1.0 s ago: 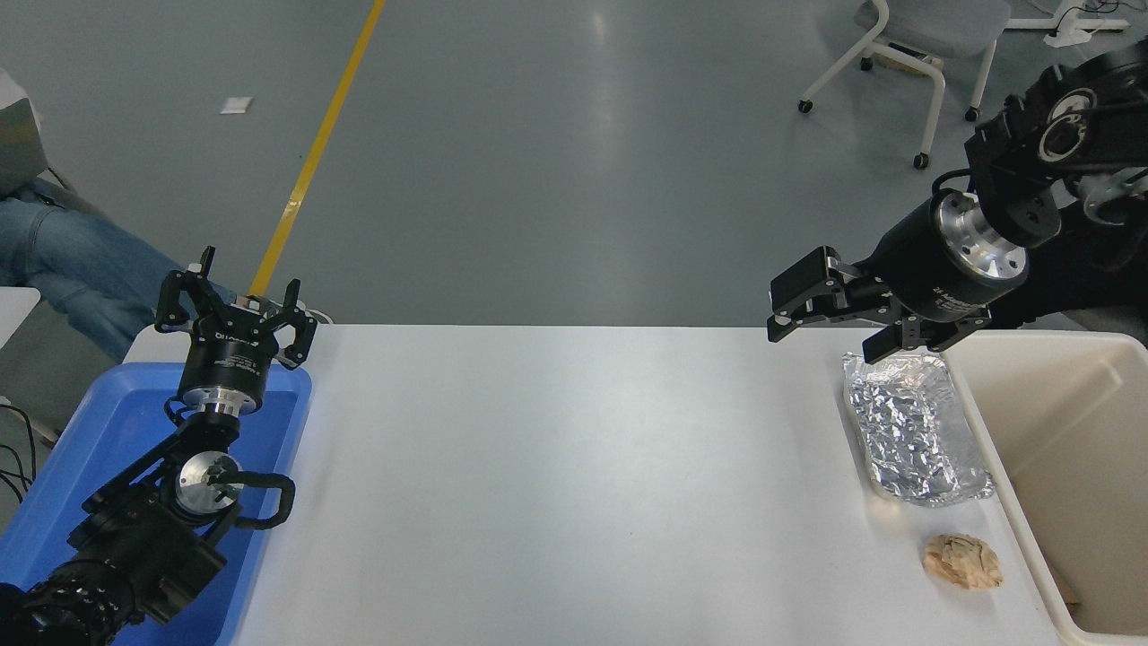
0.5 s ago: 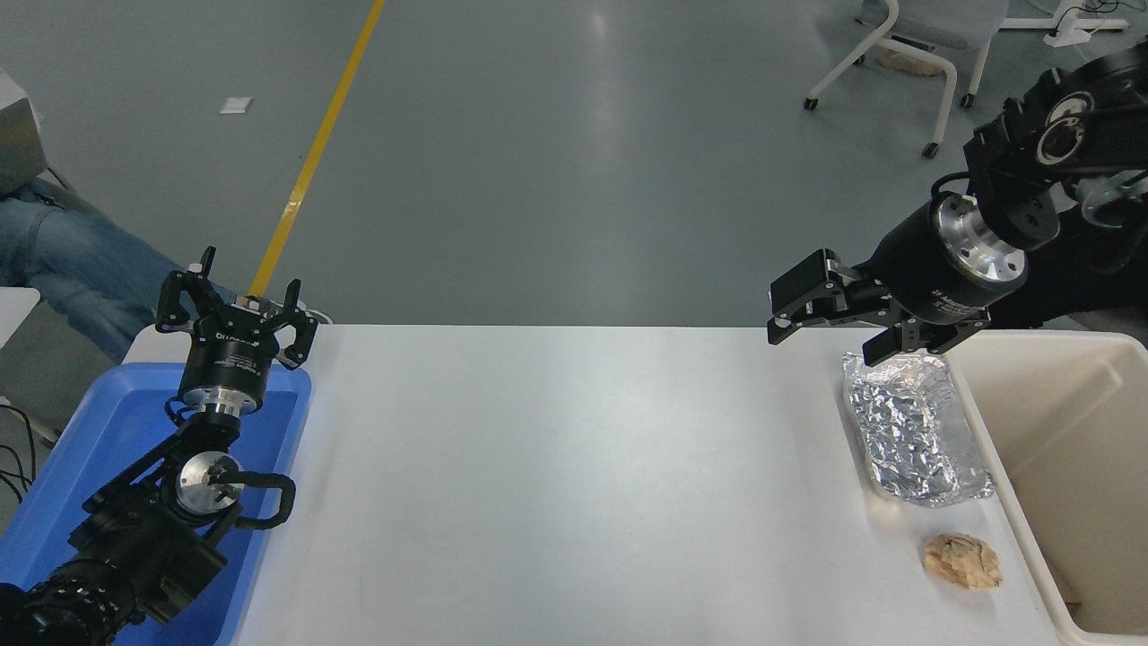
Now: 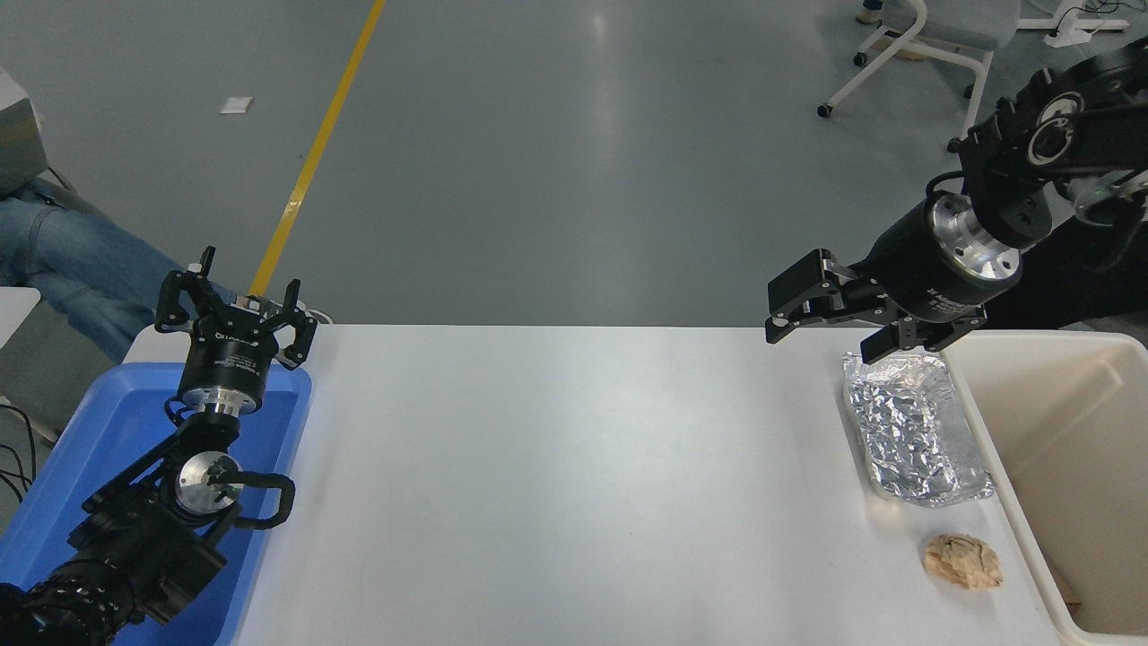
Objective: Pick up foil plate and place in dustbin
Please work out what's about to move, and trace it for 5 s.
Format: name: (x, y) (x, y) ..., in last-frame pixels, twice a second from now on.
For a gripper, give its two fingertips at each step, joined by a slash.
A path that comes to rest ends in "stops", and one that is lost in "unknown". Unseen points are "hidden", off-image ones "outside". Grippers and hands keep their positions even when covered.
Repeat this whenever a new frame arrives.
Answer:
crinkled foil plate: (913, 429) (913, 429) (913, 429) (913, 429) (913, 429) (913, 429) (913, 429) (910, 427) (907, 424) (892, 389) (891, 323)
robot's right gripper: (781, 337)/(869, 356) (787, 336)/(874, 355) (811, 327)/(897, 351) (883, 320)/(965, 347) (951, 354)/(1034, 366) (961, 402)/(1039, 420) (945, 431)/(1019, 449) (943, 451)/(967, 456) (949, 462)/(949, 462) (937, 444)/(937, 444) (940, 360)/(940, 360)

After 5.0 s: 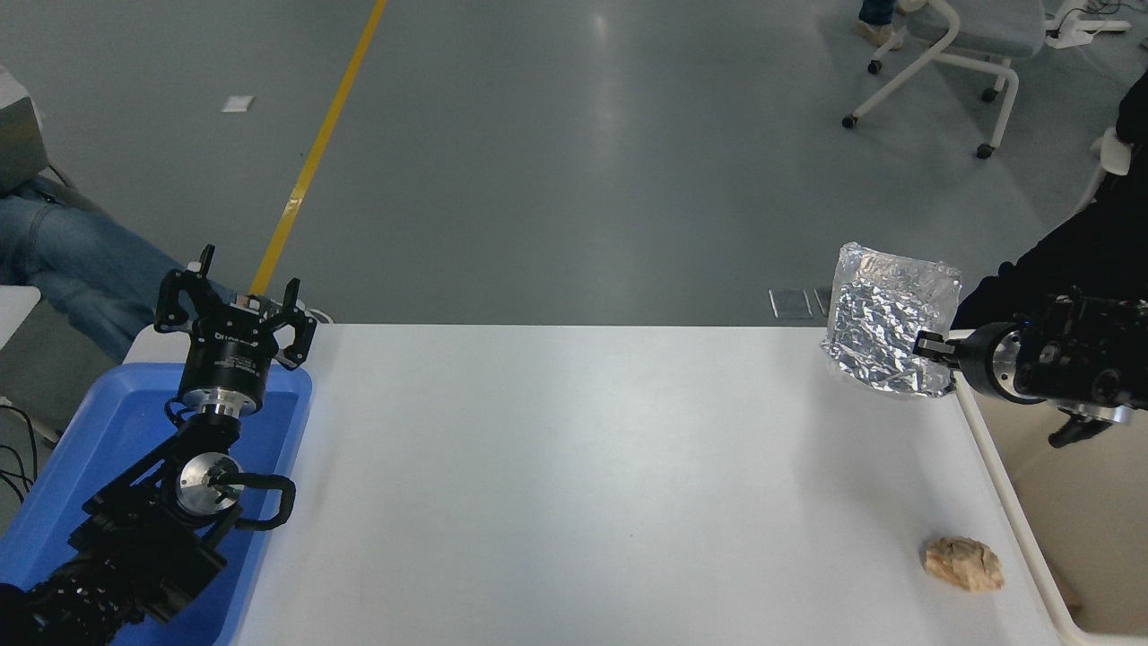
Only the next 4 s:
crinkled foil plate: (892, 321) (936, 183) (973, 125) (1077, 195) (1123, 308) (1089, 425) (1032, 509) (1013, 522) (1013, 522)
robot's right gripper: (940, 358)/(940, 358) (984, 232)/(984, 232) (1022, 172)/(1022, 172) (1140, 236)/(1140, 236) outside outside outside (1059, 282)/(1110, 340) (809, 242)/(873, 273)

